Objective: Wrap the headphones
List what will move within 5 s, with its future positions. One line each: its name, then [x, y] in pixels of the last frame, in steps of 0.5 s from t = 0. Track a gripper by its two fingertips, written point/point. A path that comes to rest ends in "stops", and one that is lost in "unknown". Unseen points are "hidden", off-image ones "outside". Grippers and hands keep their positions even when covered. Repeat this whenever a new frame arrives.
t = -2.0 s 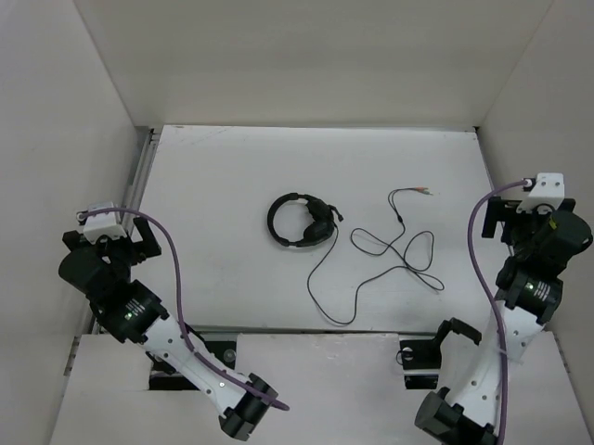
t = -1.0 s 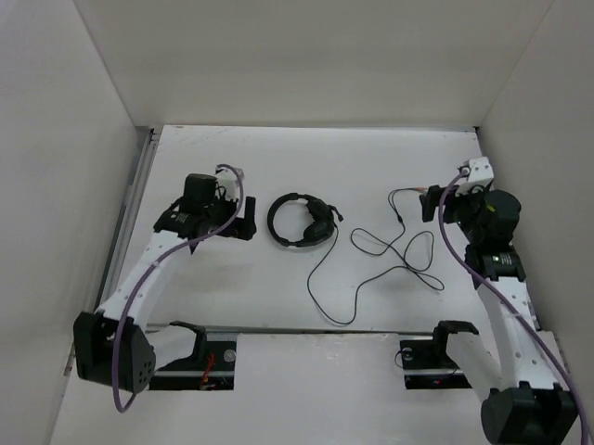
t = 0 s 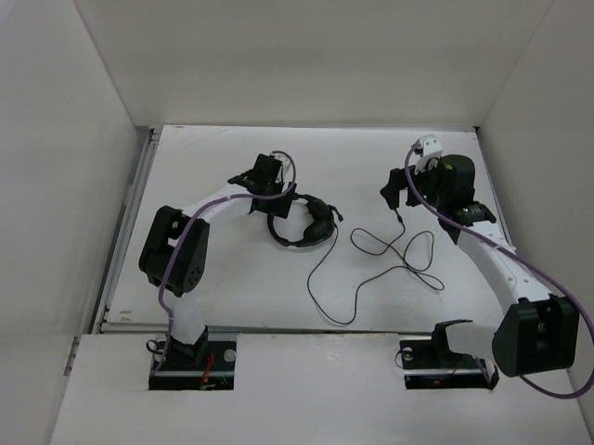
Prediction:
black headphones: [304, 220] [305, 220] [311, 222] [318, 211] [310, 156] [284, 112] [274, 81] [259, 62] [241, 56] [253, 73] [289, 131]
thin black headphone cable: [379, 257] [379, 257] [379, 257] [380, 255] [382, 244] [379, 229] [379, 219] [373, 208] [365, 205] [367, 206] [385, 206]
robot's left gripper: [257, 203]/[282, 212] [263, 211]/[281, 217] [276, 218]/[281, 220] [289, 216]/[292, 217] [273, 143]/[277, 143] [240, 115]/[244, 114] [229, 87]/[233, 86] [221, 72]/[224, 70] [207, 69]/[210, 68] [210, 77]/[213, 76] [245, 129]/[248, 129]
robot's right gripper: [381, 190]/[408, 181] [386, 185]/[413, 178] [404, 176]/[433, 173] [389, 182]/[418, 171] [354, 180]/[380, 161] [319, 147]/[344, 132] [297, 121]/[321, 111] [288, 163]/[303, 155] [285, 193]/[288, 190] [302, 177]/[302, 177] [347, 87]/[347, 87]

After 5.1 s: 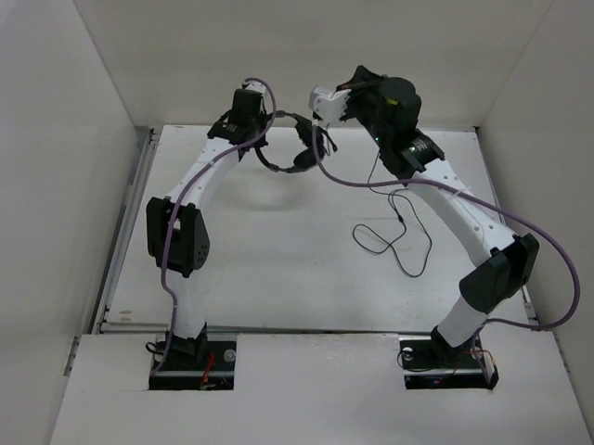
black headphones: [296, 142] [324, 159] [336, 154] [337, 144] [341, 127] [340, 95] [322, 63] [295, 41] [274, 30] [273, 67] [301, 129]
thin black headphone cable: [389, 206] [389, 203] [390, 203] [390, 201] [389, 198] [385, 193] [378, 185] [361, 173] [347, 166] [338, 168] [352, 180]
robot's left gripper: [256, 138]/[260, 139] [285, 127]/[288, 128] [306, 131]/[309, 133] [306, 127]/[309, 128] [307, 113]/[310, 114] [309, 88]/[312, 88] [286, 54]/[289, 54] [248, 39]/[251, 38] [224, 38]/[228, 36] [220, 65]/[224, 64] [257, 124]/[261, 124]
robot's right gripper: [359, 67]/[359, 67] [368, 74]/[368, 74] [365, 75]/[365, 75] [371, 71]/[371, 71] [348, 93]/[348, 93] [324, 119]/[325, 119] [300, 146]/[301, 146] [293, 172]/[294, 172] [285, 184]/[286, 184] [278, 167]/[278, 167] [328, 100]/[328, 100]

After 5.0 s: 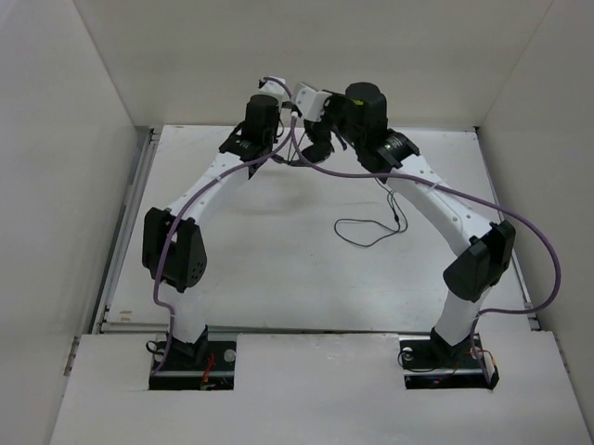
black headphones: [304, 135] [323, 134] [326, 145] [324, 136] [331, 111] [335, 73] [307, 33] [287, 20] [277, 18] [266, 28] [281, 86]
thin black headphone cable: [355, 182] [358, 176] [359, 177] [358, 172] [357, 161] [349, 147] [322, 143] [310, 142] [304, 141] [301, 145] [317, 152]
robot's left gripper: [260, 124]/[263, 124] [287, 115]/[291, 116] [294, 123]/[297, 124] [290, 120]/[293, 121] [292, 92]/[295, 93] [297, 53]/[301, 54] [259, 25]/[263, 25] [233, 18]/[238, 18] [217, 16]/[221, 15] [209, 28]/[214, 27] [229, 75]/[232, 75]
robot's right gripper: [331, 95]/[331, 95] [360, 67]/[360, 67] [364, 67]/[364, 67] [365, 67]/[365, 67] [358, 83]/[360, 81] [307, 132]/[308, 132] [276, 176]/[277, 177] [268, 184]/[269, 185] [261, 198]/[261, 198] [262, 196]/[262, 196] [279, 164]/[279, 164]

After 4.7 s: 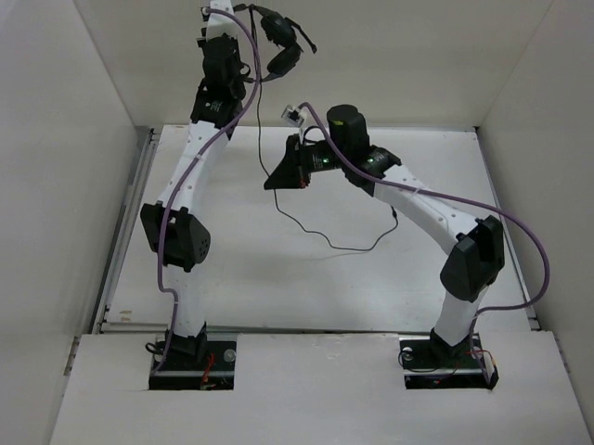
black headphones: [266, 44] [292, 118] [321, 125] [339, 133] [352, 135] [359, 127] [368, 106] [345, 61] [300, 17] [273, 14] [268, 35]
thin black headphone cable: [301, 145] [329, 158] [349, 149] [360, 153] [366, 155] [368, 150] [370, 135] [343, 111] [301, 90] [276, 90] [266, 96]
robot's left gripper: [214, 42]/[218, 42] [251, 106]/[254, 107] [281, 108]/[285, 110] [308, 125]/[311, 126] [320, 117]/[323, 118] [323, 109]/[327, 110] [337, 83]/[340, 84] [316, 49]/[320, 50] [228, 2]/[232, 1] [210, 17]/[215, 16] [209, 35]/[213, 34]
robot's right gripper: [264, 185]/[264, 185] [310, 131]/[310, 131] [377, 66]/[377, 66] [378, 67]/[378, 67] [382, 75]/[382, 75] [371, 82]/[371, 81] [351, 109]/[354, 108] [297, 167]/[299, 167] [270, 208]/[270, 208] [269, 202]/[269, 202] [269, 178]/[269, 178]

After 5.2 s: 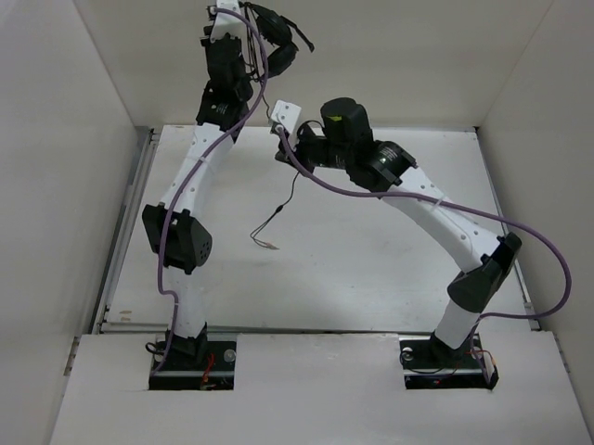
black headphones: [265, 41] [291, 104] [326, 122] [350, 139] [350, 135] [355, 119] [361, 100] [366, 77] [365, 51] [345, 28] [314, 4]
thin black headphone cable: [262, 96] [302, 110] [332, 125] [353, 138] [354, 133] [360, 121] [365, 107] [365, 87] [355, 62] [334, 45] [302, 28]
robot's left gripper: [211, 40]/[215, 40] [248, 93]/[252, 93] [284, 105]/[287, 106] [318, 112]/[321, 114] [313, 113]/[317, 115] [316, 80]/[320, 82] [323, 65]/[327, 67] [324, 51]/[328, 52] [315, 25]/[319, 26] [289, 5]/[293, 5] outside
robot's right gripper: [275, 156]/[275, 156] [330, 92]/[330, 92] [368, 57]/[368, 57] [377, 58]/[377, 58] [392, 60]/[392, 60] [385, 77]/[385, 77] [370, 97]/[371, 97] [345, 115]/[346, 115] [327, 128]/[328, 128] [310, 147]/[312, 148] [298, 158]/[299, 158]

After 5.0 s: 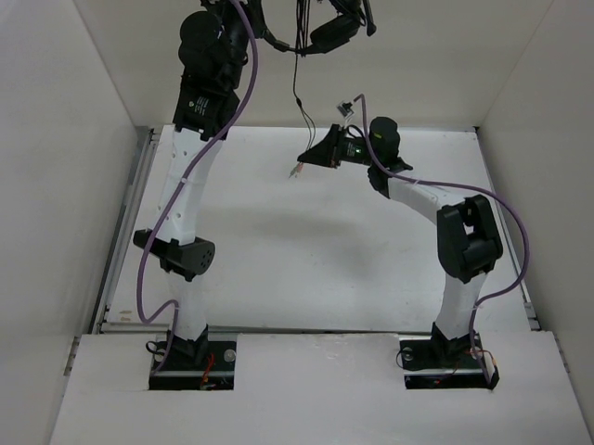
black headphones: [313, 3] [303, 2] [294, 22] [294, 43] [297, 52] [292, 53] [292, 59] [304, 84] [324, 119] [347, 139] [337, 140]
thin black headphone cable: [301, 28] [289, 25] [281, 36] [285, 53] [290, 62] [285, 62] [287, 67] [300, 87] [321, 116] [342, 134] [335, 134]
robot's left gripper: outside outside [236, 13]/[240, 12] [243, 44]/[247, 44] [248, 43]/[252, 43] [237, 41]/[242, 41] [240, 50]/[244, 50] [261, 79]/[265, 79] [283, 101]/[287, 102] [310, 113]/[313, 115] [302, 114]/[306, 116]
robot's right gripper: [297, 159]/[298, 159] [284, 174]/[284, 174] [298, 145]/[298, 145] [326, 87]/[326, 87] [325, 104]/[325, 104] [326, 102]/[326, 102] [330, 82]/[330, 82] [343, 60]/[343, 60] [365, 46]/[365, 46] [361, 63]/[361, 63] [368, 72]/[371, 69]

